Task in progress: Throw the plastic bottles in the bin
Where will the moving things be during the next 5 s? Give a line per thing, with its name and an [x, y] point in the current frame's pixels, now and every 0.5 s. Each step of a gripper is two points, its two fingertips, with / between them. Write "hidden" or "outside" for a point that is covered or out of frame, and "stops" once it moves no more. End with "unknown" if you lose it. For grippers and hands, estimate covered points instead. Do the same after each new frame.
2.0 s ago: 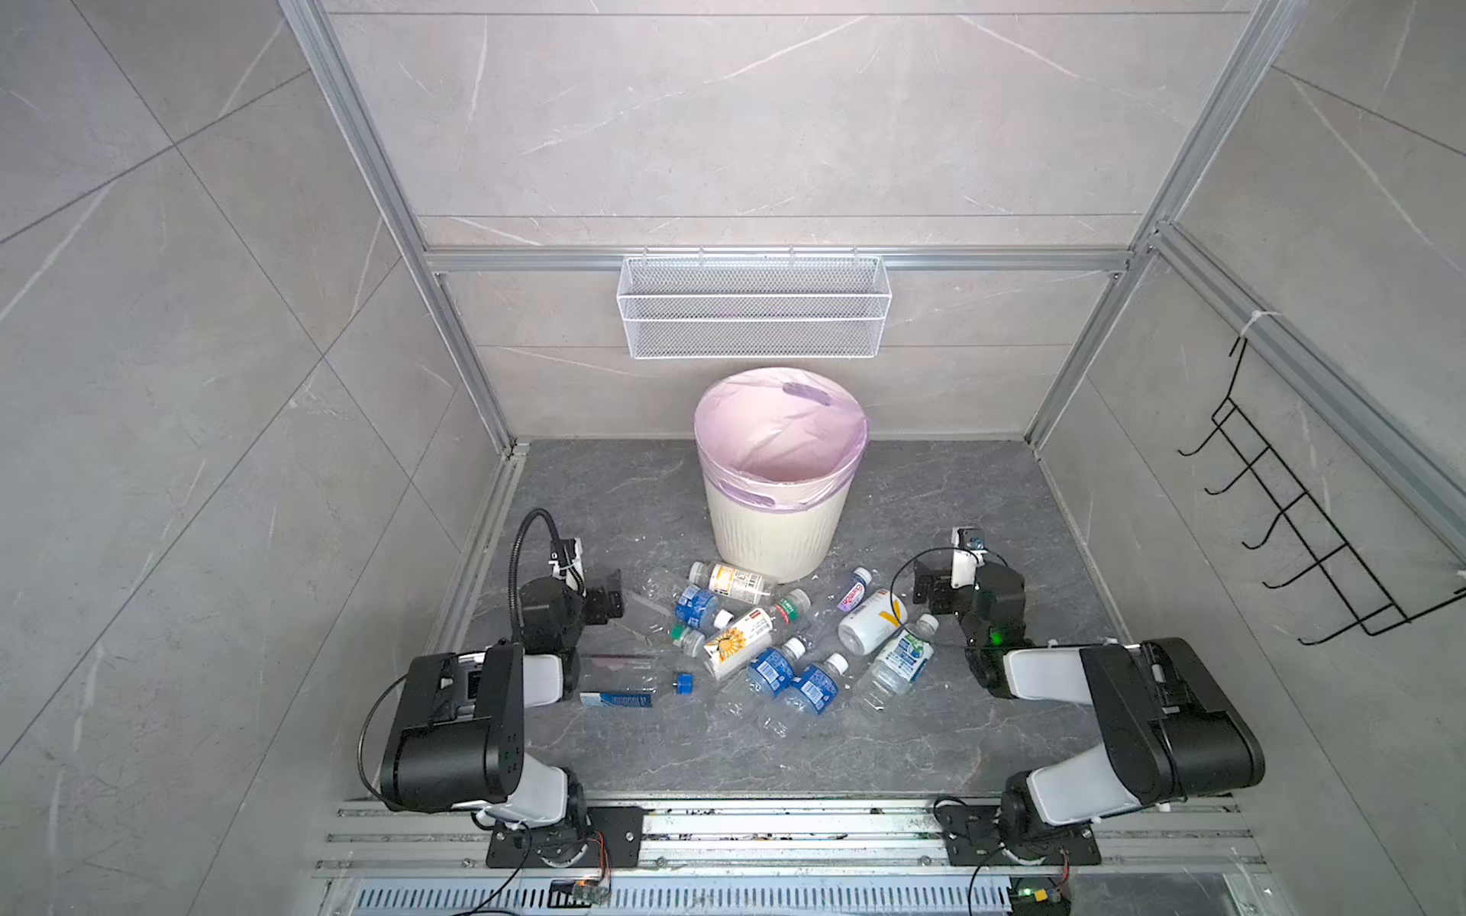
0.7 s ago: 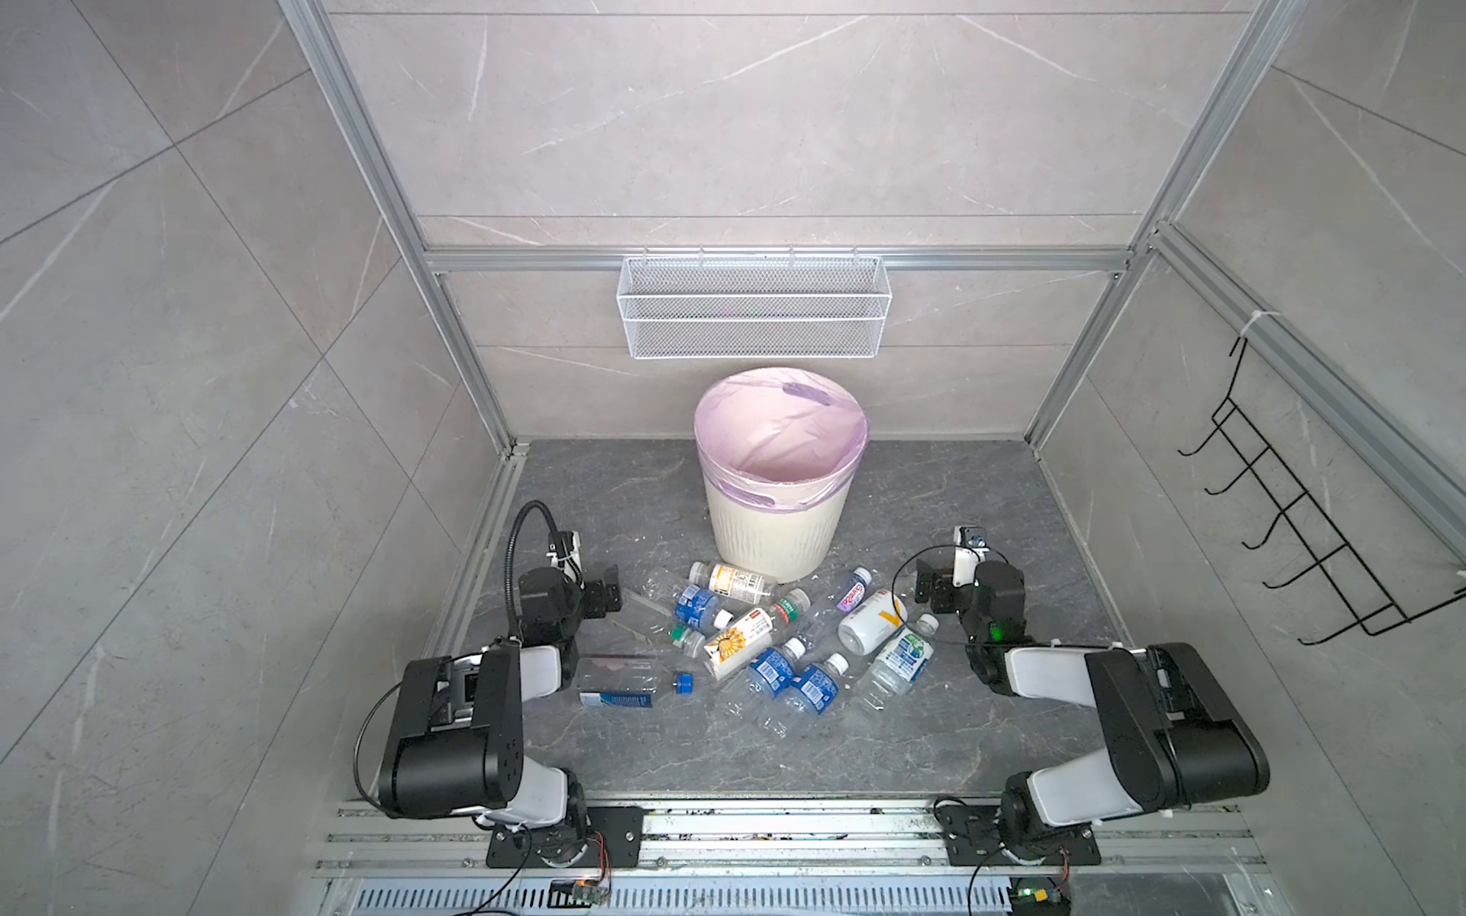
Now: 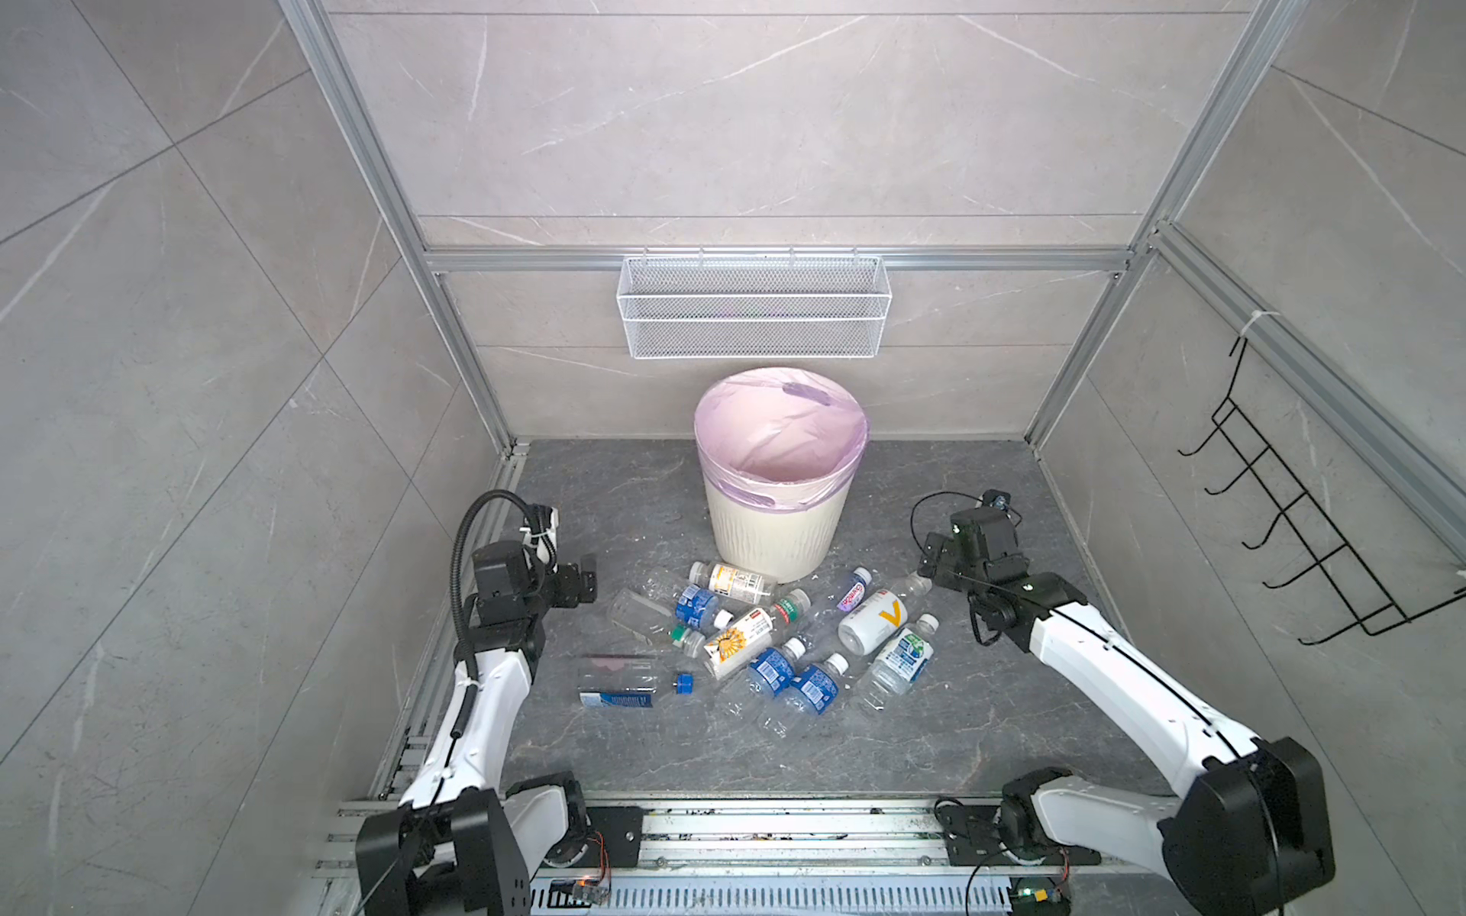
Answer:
clear bottle with blue cap: [628, 680] [628, 680] [628, 680] [628, 680] [630, 677] [632, 679] [635, 677] [628, 645] [612, 588] [582, 495] hidden
left gripper: [595, 595]/[593, 568] [595, 683]/[608, 658] [593, 732]/[620, 700] [593, 729]/[621, 701] [590, 720]/[618, 695] [589, 725]/[617, 698] [592, 726]/[619, 701] [598, 693]/[613, 674] [607, 631]/[598, 619] [598, 538]/[577, 531] [652, 481]/[637, 471]
right gripper: [921, 570]/[928, 543] [908, 622]/[915, 590] [909, 644]/[914, 610] [907, 648]/[912, 614] [908, 650]/[912, 615] [909, 654]/[914, 618] [909, 656]/[915, 621] [907, 656]/[914, 622] [902, 654]/[911, 619] stops

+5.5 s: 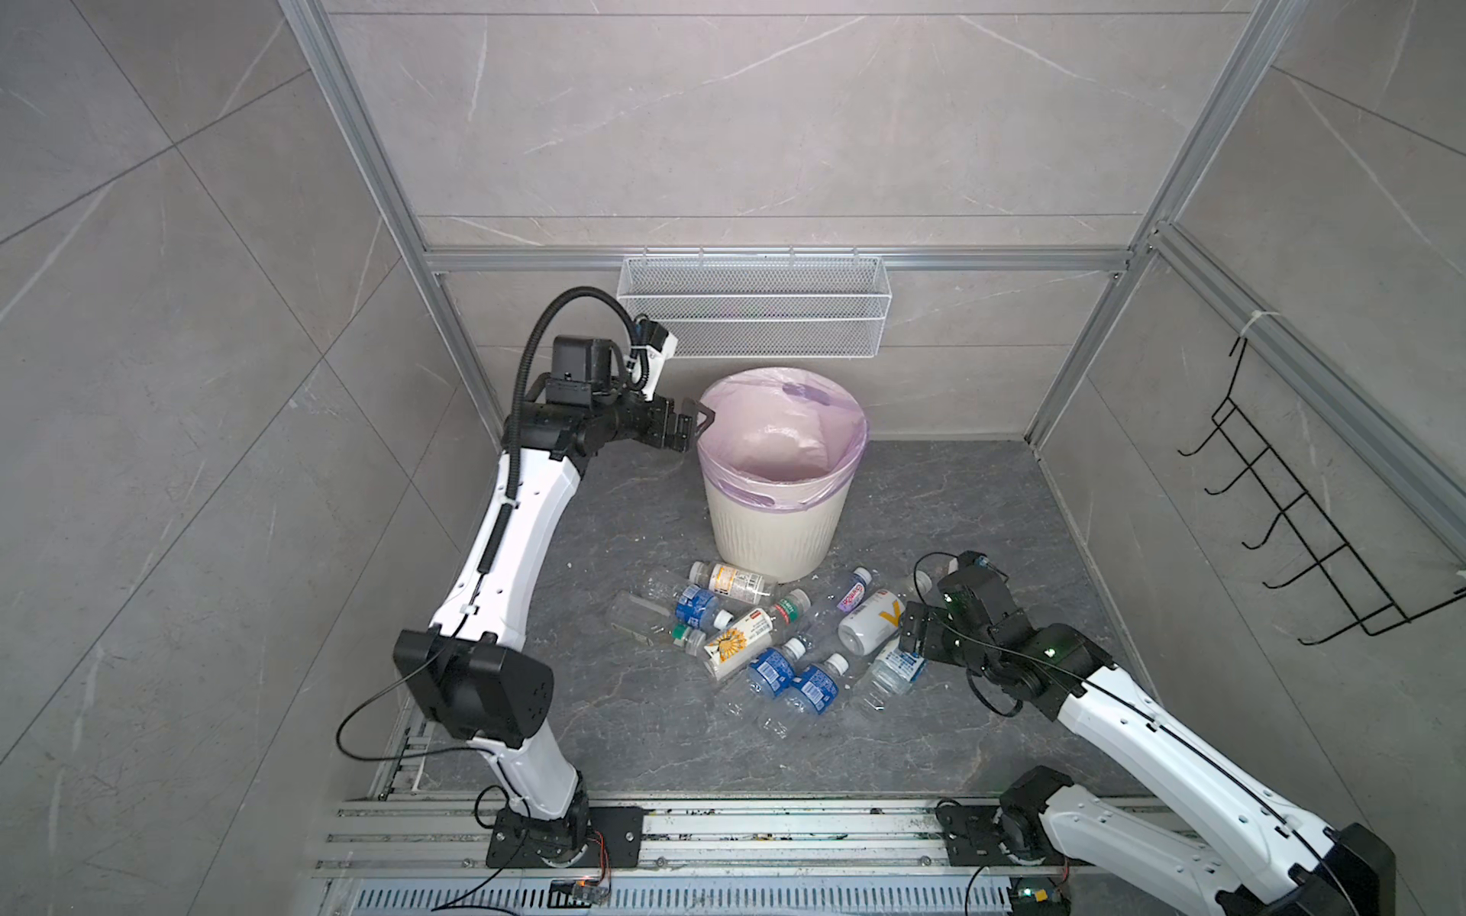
bottle with green and blue label: [898, 662] [898, 662] [898, 662] [900, 663] [902, 665] [904, 666] [910, 667] [917, 668] [926, 660] [939, 637] [935, 579]
left gripper: [710, 419]/[701, 408] [659, 480]/[650, 470] [608, 542]/[599, 533] [603, 565]/[594, 554] [609, 578]/[600, 566] [615, 591]/[606, 577] [618, 593]/[609, 580] [621, 593]/[610, 581] [625, 594]/[613, 582] [630, 598]/[619, 584] [634, 602]/[625, 589]
right gripper: [898, 646]/[907, 611] [895, 643]/[906, 609] [892, 640]/[905, 607] [887, 648]/[904, 619] [883, 660]/[903, 634] [878, 671]/[903, 650] [883, 676]/[909, 656] [889, 678]/[916, 660] [899, 676]/[929, 660] [912, 660]/[953, 655] [907, 600]/[953, 602]

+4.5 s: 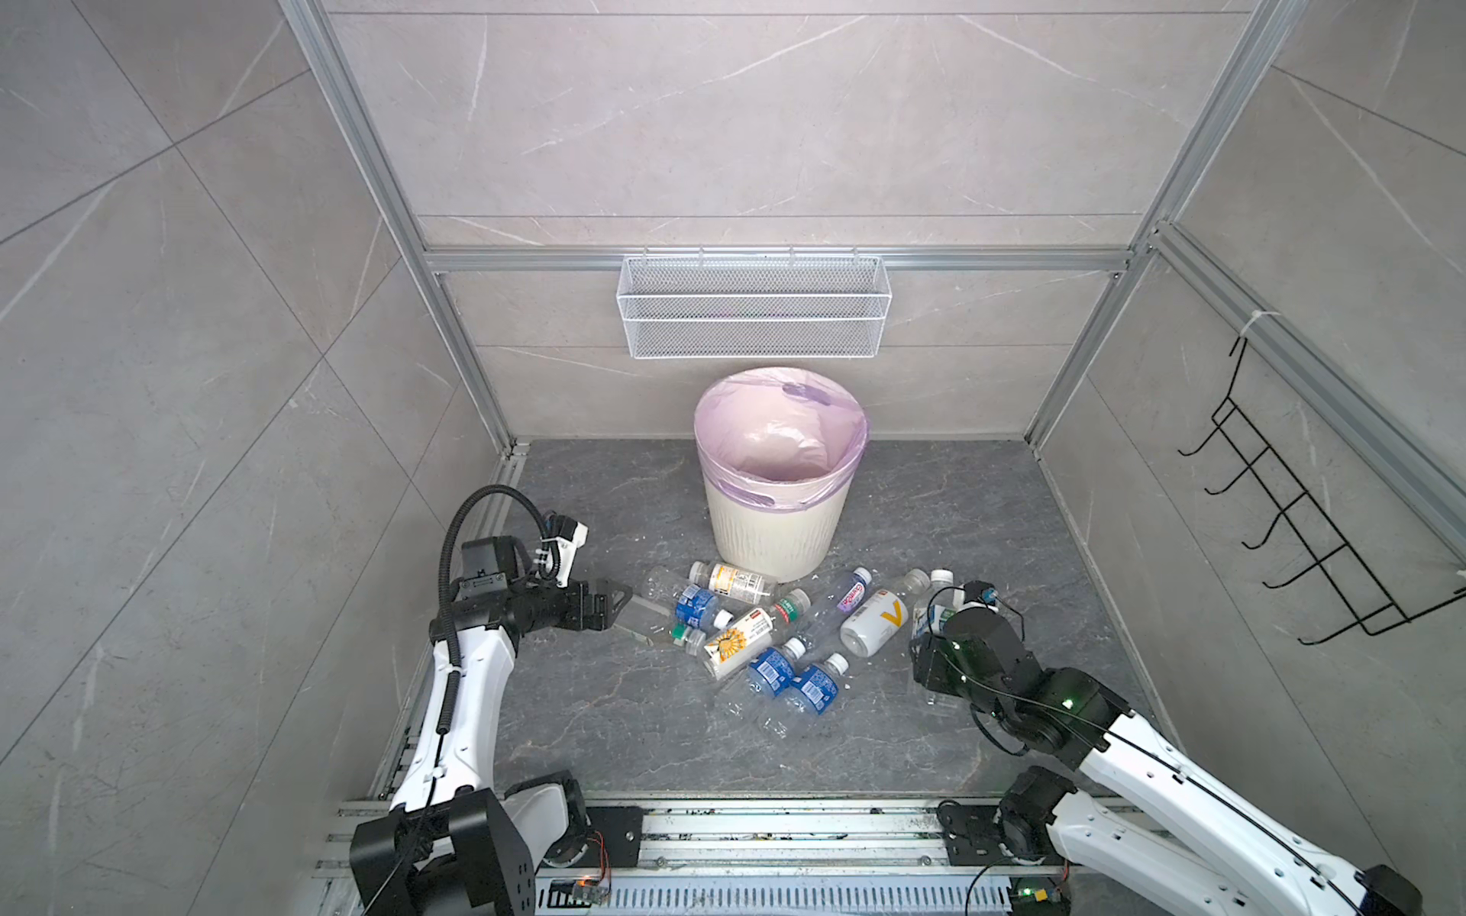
bottle with green and blue label: [939, 637] [935, 579] [882, 442] [812, 470] [782, 480] stops
left gripper: [630, 598]/[619, 584] [634, 602]/[625, 589] [637, 607]/[628, 593] [637, 608]/[629, 595] [635, 611]/[629, 597] [639, 627]/[639, 609] [645, 652]/[657, 629] [664, 665]/[682, 639] [690, 669]/[712, 644] [686, 667]/[707, 640] [659, 653]/[677, 627]
right gripper: [912, 660]/[953, 655] [907, 600]/[953, 602] [850, 463]/[898, 467] [812, 436]/[826, 413] [833, 466]/[836, 430] [862, 527]/[867, 491] [871, 584]/[878, 549] [874, 615]/[883, 581] [873, 629]/[884, 596] [864, 625]/[888, 617] [859, 613]/[894, 627]

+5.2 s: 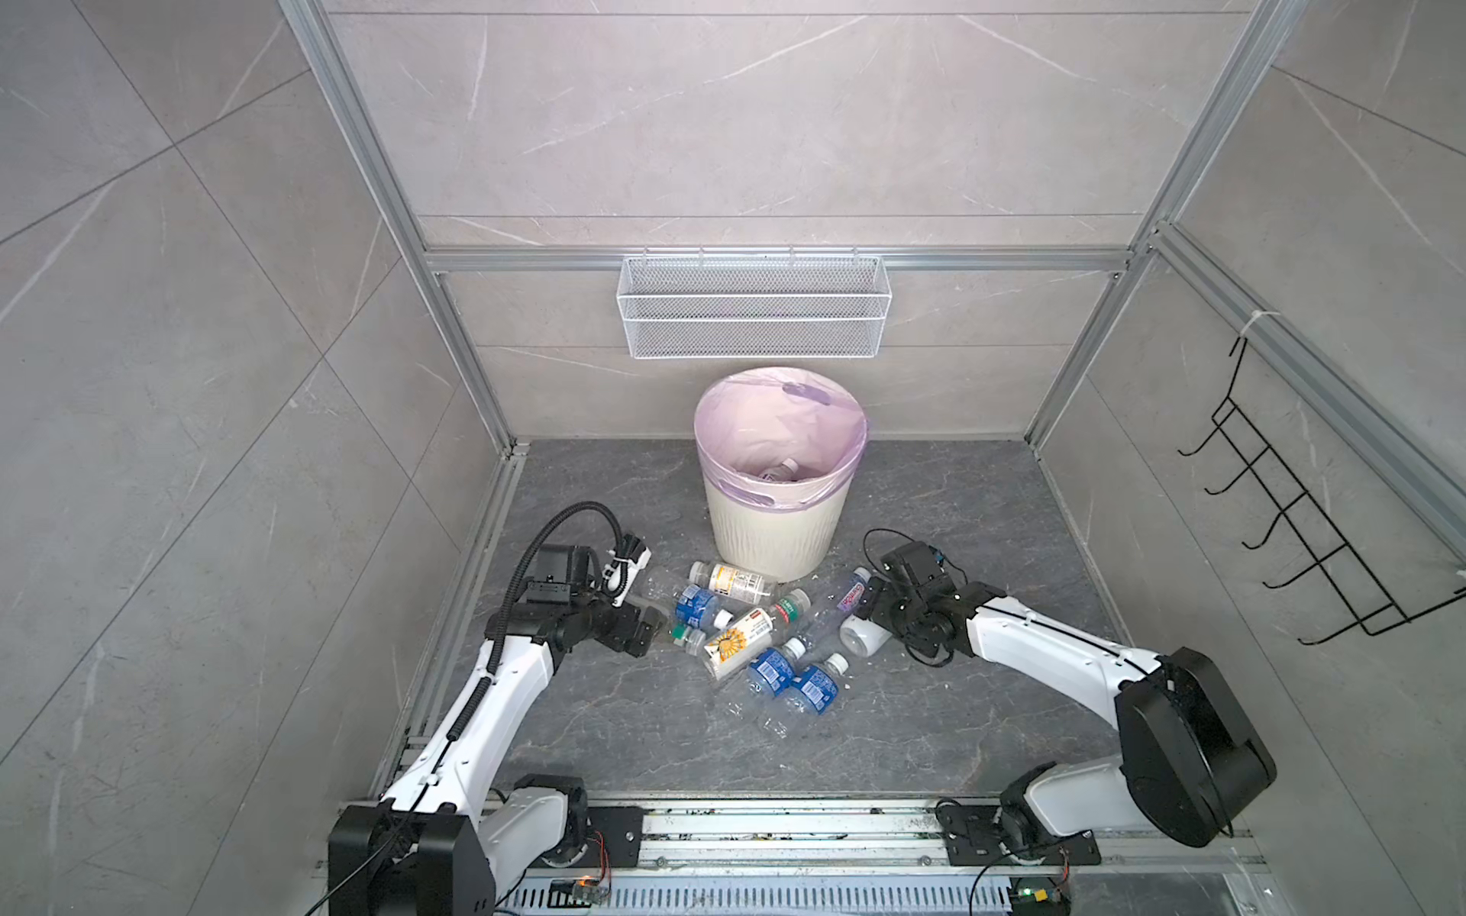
white bottle with yellow V: [882, 616] [893, 623] [893, 625] [902, 616] [910, 606] [912, 572] [912, 531] [851, 436] hidden hidden hidden
right gripper: [859, 609]/[896, 627] [866, 614]/[907, 627] [868, 618]/[909, 630] [877, 620]/[919, 628] [887, 622]/[928, 626] [887, 595]/[930, 601] [884, 561]/[930, 570] [823, 469]/[871, 477] [828, 473]/[863, 468] [849, 501]/[869, 480] [871, 528]/[874, 492]

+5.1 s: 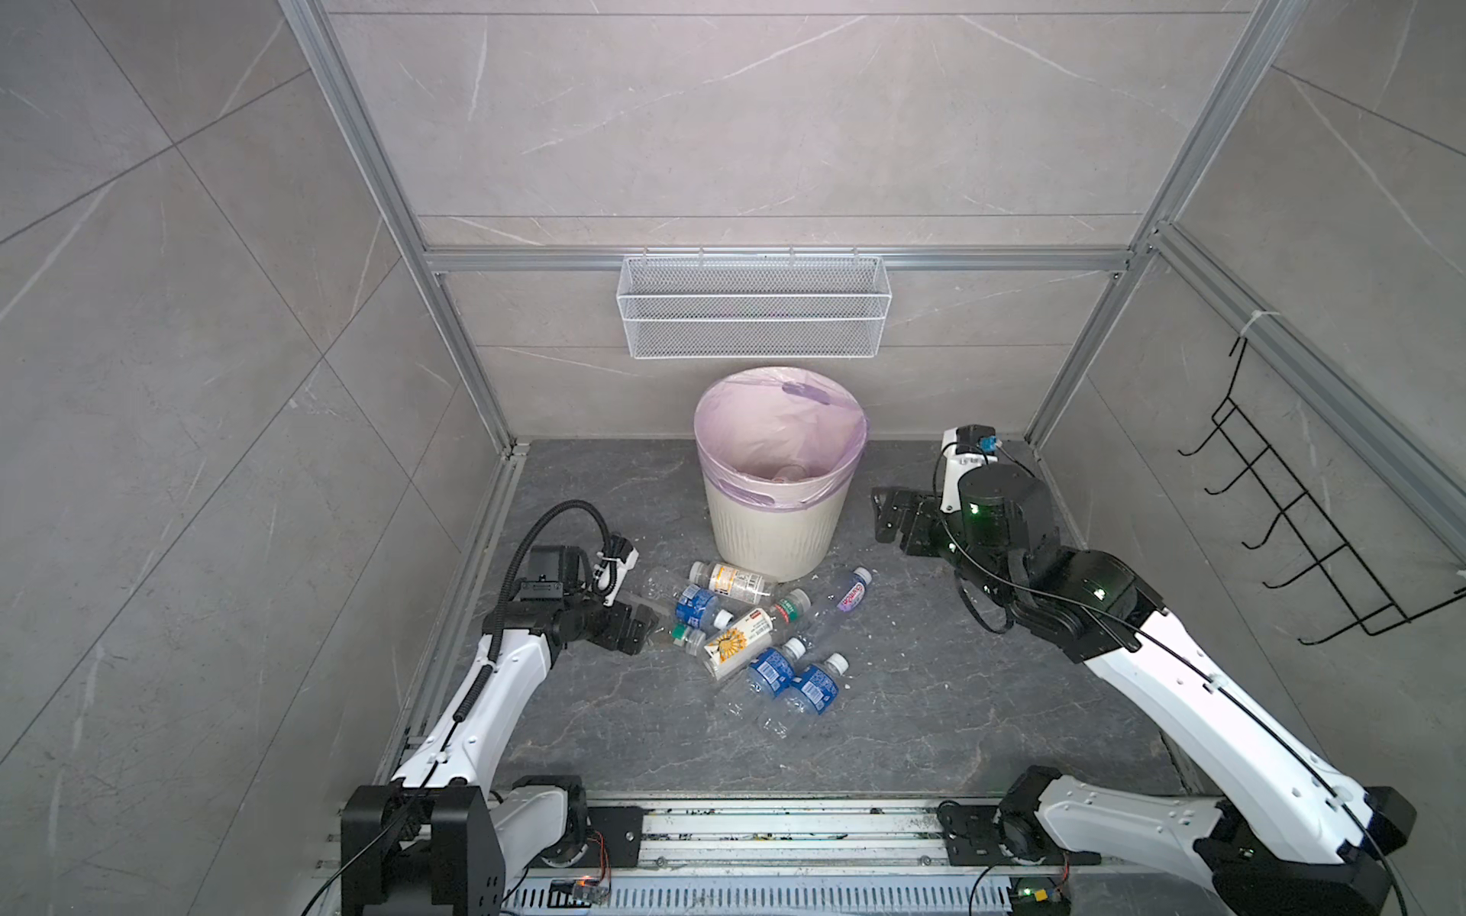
left gripper: [641, 643]/[657, 616] [639, 648]/[655, 618] [634, 655]/[653, 625] [634, 662]/[655, 632] [646, 668]/[666, 641] [657, 675]/[676, 649] stops
right gripper: [875, 534]/[875, 495] [891, 584]/[891, 545] [891, 616]/[891, 579] [875, 641]/[875, 607] [857, 655]/[859, 620] [839, 668]/[843, 634] [815, 692]/[816, 656] [793, 717]/[788, 678] [797, 718]/[785, 686] [810, 719]/[785, 692] [825, 716]/[790, 692]

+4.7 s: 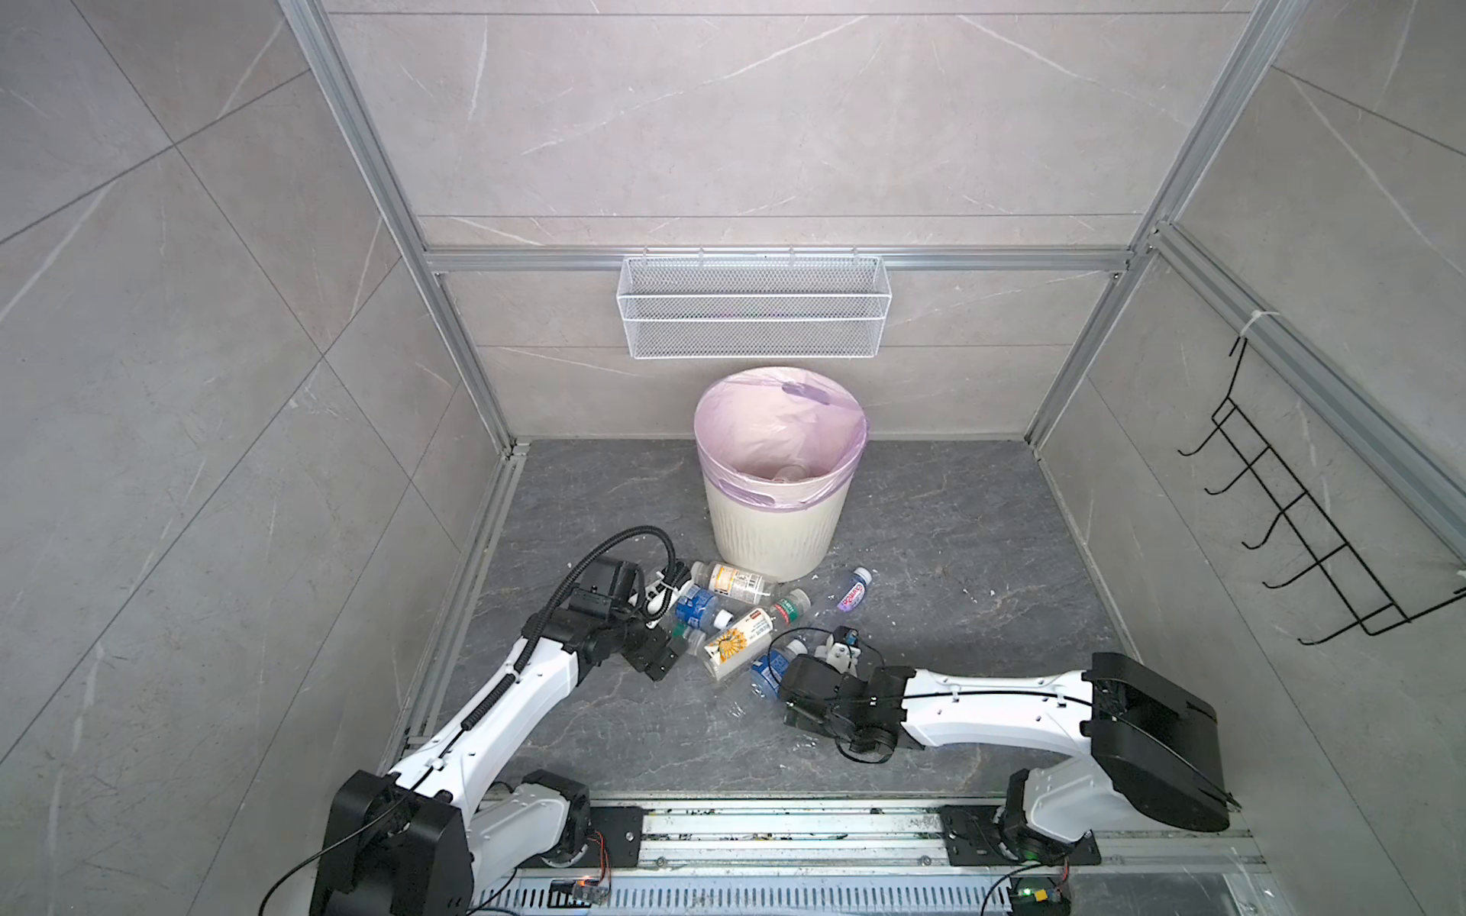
blue-label bottle with white cap: [813, 696] [820, 694] [835, 677] [843, 651] [842, 619] [836, 575] [817, 376] [781, 460] [755, 461] stops
right gripper: [818, 719]/[786, 694] [829, 714]/[793, 692] [850, 695]/[812, 684] [862, 673]/[825, 667] [862, 644]/[824, 640] [855, 592]/[812, 585] [795, 402]/[775, 368] [788, 417]/[791, 375] [834, 478]/[835, 440] [855, 563]/[859, 526] [837, 598]/[845, 563]

